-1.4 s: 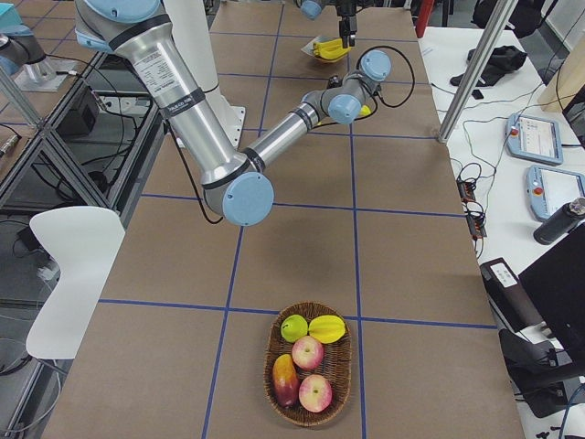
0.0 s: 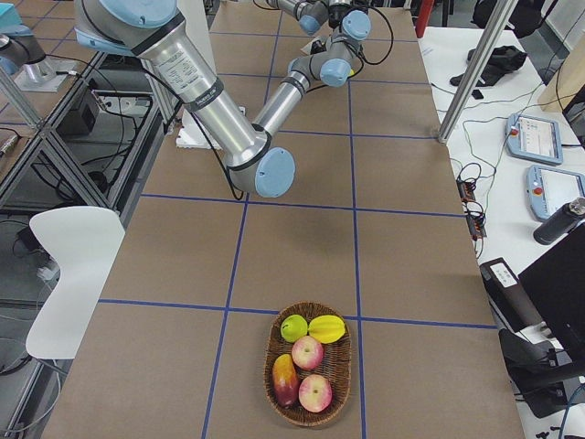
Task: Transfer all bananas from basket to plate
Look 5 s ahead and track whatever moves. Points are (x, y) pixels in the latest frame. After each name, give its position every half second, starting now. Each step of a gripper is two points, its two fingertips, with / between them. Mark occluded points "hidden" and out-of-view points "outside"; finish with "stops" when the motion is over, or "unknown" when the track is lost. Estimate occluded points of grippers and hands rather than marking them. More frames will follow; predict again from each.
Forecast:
yellow banana: (332, 70) (332, 65) (332, 60) (332, 55) (332, 55) (331, 56) (330, 55) (329, 51) (328, 46) (329, 36) (330, 25)
robot's left gripper: (334, 61)/(341, 54) (335, 62)/(344, 55) (335, 63)/(345, 53) (333, 65)/(343, 55) (334, 66)/(340, 60) (334, 65)/(339, 60) (334, 65)/(338, 61) (335, 62)/(339, 58) (344, 42)/(347, 39) (342, 23)/(345, 21) (338, 21)/(342, 20)
robot's right gripper: (312, 66)/(316, 75) (309, 57)/(314, 67) (309, 55)/(314, 64) (309, 55)/(314, 64) (309, 55)/(314, 64) (311, 53)/(318, 65) (311, 52)/(324, 73) (319, 65)/(331, 87) (327, 85)/(337, 108) (332, 91)/(340, 114) (337, 96)/(343, 120)

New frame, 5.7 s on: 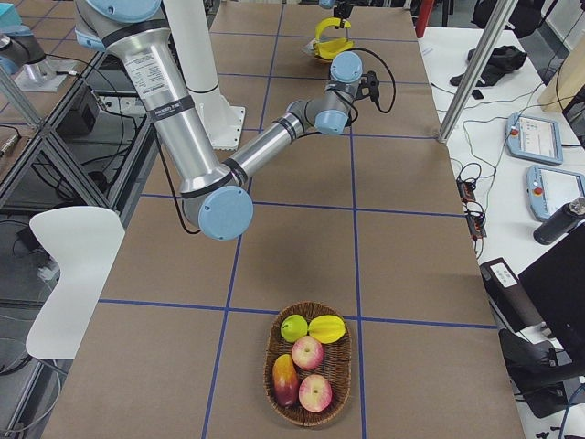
yellow banana: (330, 27) (329, 31) (328, 35) (327, 38) stops
robot's left gripper: (337, 27)/(341, 26) (335, 33)/(339, 32) (334, 38)/(338, 37) (333, 39)/(337, 38) (333, 39)/(338, 38) (333, 35)/(341, 35) (341, 22)/(349, 19) (353, 2)/outside outside outside outside
robot's right gripper: (339, 97)/(344, 121) (340, 97)/(344, 121) (340, 96)/(344, 120) (340, 96)/(344, 121) (340, 97)/(344, 121) (340, 97)/(344, 121) (340, 97)/(344, 121) (351, 122)/(353, 146) (368, 153)/(370, 178) (376, 195)/(381, 222) (371, 237)/(381, 265)

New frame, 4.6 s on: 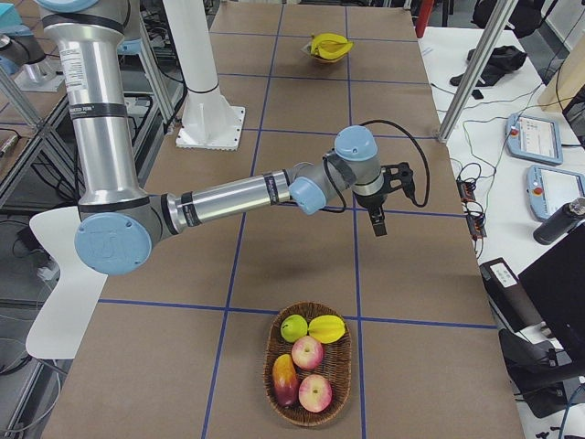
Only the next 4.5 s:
robot's right gripper: (376, 207)/(383, 234) (366, 245)/(376, 274) (347, 259)/(356, 290) (334, 263)/(340, 294) (326, 263)/(331, 294) (323, 260)/(328, 291) stops

